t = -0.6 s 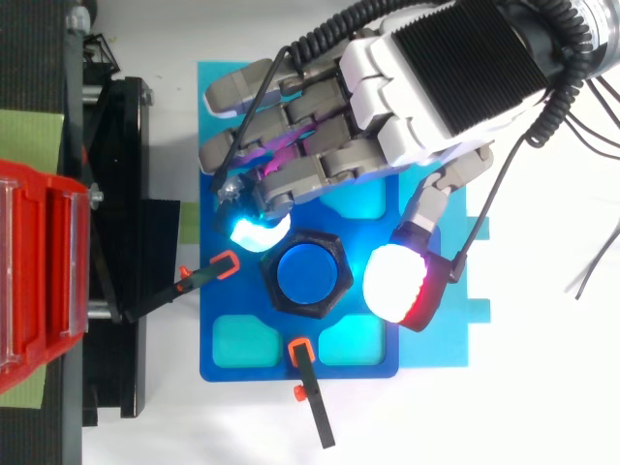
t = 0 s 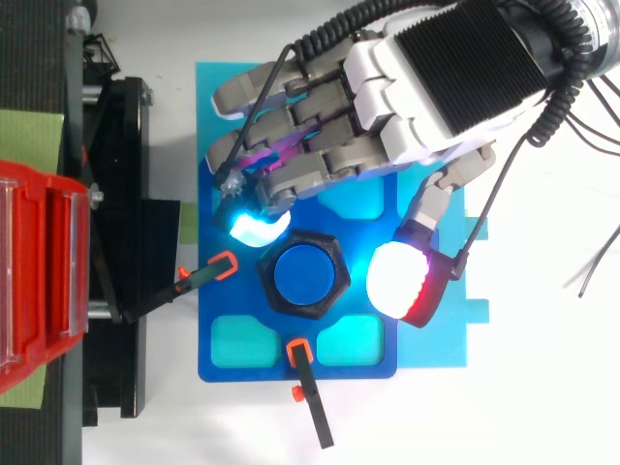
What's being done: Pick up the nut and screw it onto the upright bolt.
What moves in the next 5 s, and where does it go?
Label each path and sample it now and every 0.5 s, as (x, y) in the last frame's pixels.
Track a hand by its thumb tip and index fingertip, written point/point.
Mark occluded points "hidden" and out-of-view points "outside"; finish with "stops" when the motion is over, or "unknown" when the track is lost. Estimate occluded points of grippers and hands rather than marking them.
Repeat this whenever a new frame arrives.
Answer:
five-fingered robot hand: (392, 295)/(254, 231) (392, 295)/(254, 229) (396, 296)/(250, 230) (436, 292)/(259, 216) (509, 261)/(311, 149) outside outside outside outside outside outside

